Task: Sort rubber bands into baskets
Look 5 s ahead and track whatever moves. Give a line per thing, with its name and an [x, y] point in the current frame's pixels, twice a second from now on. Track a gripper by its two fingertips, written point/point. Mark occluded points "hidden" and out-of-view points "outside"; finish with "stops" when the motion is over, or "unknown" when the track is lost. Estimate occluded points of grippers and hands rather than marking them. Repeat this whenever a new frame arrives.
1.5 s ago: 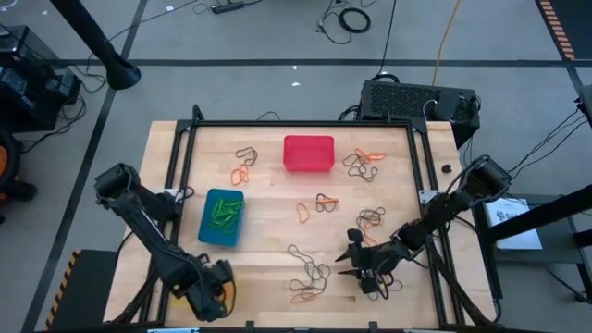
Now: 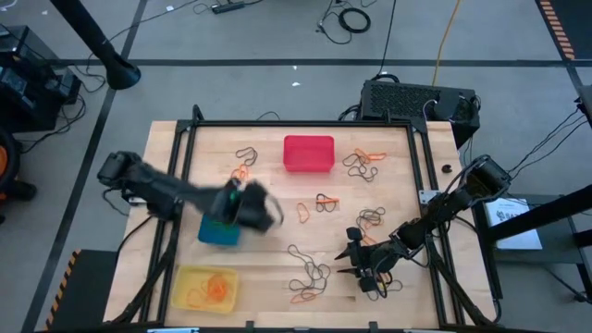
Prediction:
orange rubber band: [244, 172] hidden hidden hidden hidden hidden hidden hidden hidden hidden [213, 290]
robot's left gripper: [261, 195]/[265, 200] [246, 166]/[252, 169] [239, 169]/[245, 172] [238, 172]/[242, 174] [242, 170]/[242, 171] [251, 181]/[251, 181] [236, 250]/[236, 250] [208, 286]/[208, 287] [207, 284]/[209, 288] [237, 265]/[240, 272] [298, 222]/[302, 228]
robot's right gripper: [338, 270]/[335, 259] [340, 268]/[338, 257] [341, 267]/[339, 257] [340, 268]/[339, 257] [340, 268]/[339, 257] [340, 268]/[339, 258] [339, 269]/[337, 259] [338, 270]/[336, 260] [337, 271]/[335, 260] [342, 273]/[339, 262] [367, 258]/[367, 249]

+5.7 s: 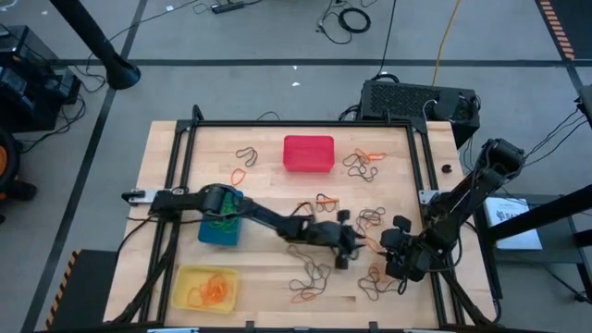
orange rubber band: [373, 244] [373, 244] [373, 244] [372, 246] [369, 249] [323, 273] hidden hidden hidden hidden hidden
robot's left gripper: [366, 238]/[366, 245] [375, 235]/[374, 242] [373, 234]/[373, 240] [372, 236]/[371, 241] [374, 241]/[374, 242] [294, 249]/[294, 249] [238, 284]/[238, 284] [212, 285]/[212, 285] [210, 278]/[210, 283] [230, 278]/[231, 288] [299, 237]/[305, 247]
robot's right gripper: [379, 252]/[381, 243] [383, 258]/[385, 248] [381, 260]/[382, 251] [379, 259]/[381, 249] [378, 258]/[379, 248] [373, 266]/[373, 256] [360, 268]/[360, 257] [352, 267]/[351, 256] stops

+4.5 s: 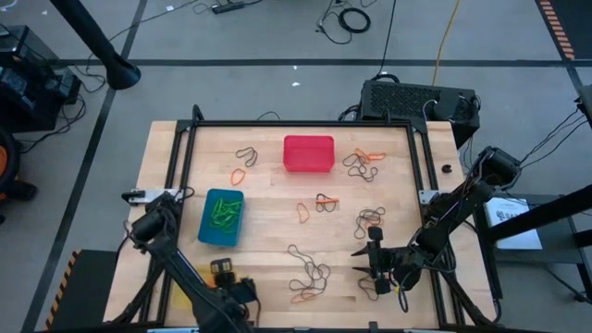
orange rubber band: [327, 201] [327, 201] hidden hidden [327, 201] hidden hidden hidden hidden hidden [217, 295]
black rubber band: [325, 203] [325, 203] hidden hidden [325, 203] [325, 203] hidden hidden [333, 216] stops
robot's left gripper: [230, 278]/[231, 288] [299, 237]/[305, 247] [341, 204]/[343, 214] [341, 186]/[343, 195] [344, 191]/[346, 199] [338, 193]/[340, 202] [337, 196]/[339, 205] [341, 200]/[341, 200] [321, 203]/[321, 203] [253, 249]/[253, 249] [220, 283]/[221, 283]
robot's right gripper: [353, 266]/[351, 255] [352, 266]/[351, 255] [363, 240]/[363, 229] [369, 232]/[370, 222] [369, 236]/[369, 226] stops

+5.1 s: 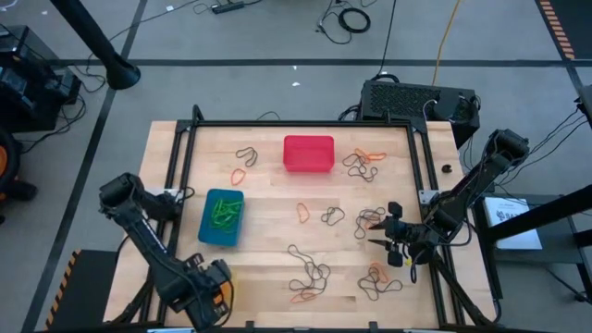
orange rubber band: [363, 155] [363, 155] [363, 155] [363, 155] [363, 155] [363, 155] [360, 149] [352, 182] [348, 225] [344, 239] [341, 244]
robot's left gripper: [218, 286]/[219, 287] [212, 278]/[216, 284] [258, 253]/[261, 262] [297, 239]/[297, 249] [311, 239]/[310, 250] [313, 234]/[313, 245] [314, 235]/[313, 246] [317, 229]/[316, 240] [331, 235]/[331, 245] [338, 238]/[338, 248] [337, 238]/[337, 248]
robot's right gripper: [369, 239]/[369, 229] [367, 228]/[368, 218] [377, 178]/[383, 170] [369, 165]/[375, 160] [359, 153]/[366, 149] [359, 154]/[363, 152] [358, 145]/[358, 145] [349, 173]/[349, 173] [344, 220]/[344, 220] [339, 239]/[339, 239] [338, 240]/[338, 240]

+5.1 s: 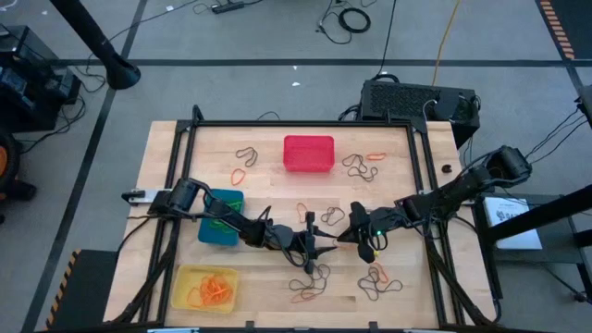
orange rubber band: [341, 244] [341, 244] [341, 245] [312, 269] hidden [205, 292] hidden hidden hidden [205, 292] [205, 292]
robot's left gripper: [337, 238]/[337, 248] [337, 240]/[337, 246] [336, 243]/[336, 243] [319, 261]/[319, 262] [242, 287]/[242, 287] [203, 284]/[203, 285] [186, 283]/[190, 286] [201, 272]/[206, 277] [260, 242]/[263, 249] [312, 250]/[312, 258] [319, 242]/[319, 249]
robot's right gripper: [338, 240]/[338, 240] [338, 240]/[338, 240] [338, 240]/[338, 240] [341, 248]/[339, 240] [348, 247]/[346, 239] [352, 247]/[350, 238] [352, 247]/[350, 238] [357, 244]/[356, 236] [372, 229]/[374, 222] [382, 213]/[386, 206] [382, 214]/[386, 207]

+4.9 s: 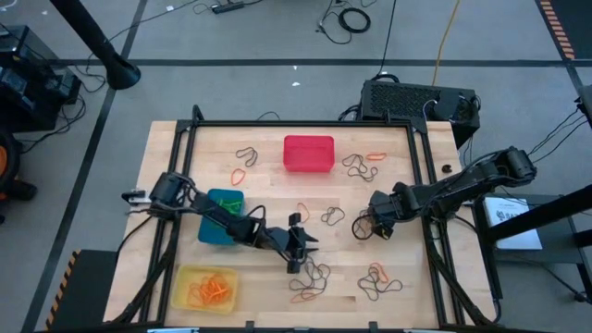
orange rubber band: hidden hidden hidden hidden hidden [371, 229] [370, 229] [362, 235] hidden hidden [218, 286]
robot's left gripper: [319, 242]/[318, 250] [322, 240]/[322, 248] [323, 243]/[323, 251] [333, 247]/[333, 255] [373, 239]/[374, 247] [376, 239]/[376, 247] [374, 238]/[375, 244] [373, 243]/[373, 243] [314, 245]/[314, 245] [241, 274]/[241, 274] [210, 303]/[210, 304]
robot's right gripper: [383, 216]/[387, 209] [384, 223]/[388, 216] [369, 246]/[371, 238] [363, 252]/[363, 245] [374, 233]/[375, 225] [378, 231]/[378, 223] [377, 231]/[377, 223] [377, 232]/[377, 223] [376, 233]/[377, 225] [372, 237]/[373, 228] [364, 243]/[365, 235]

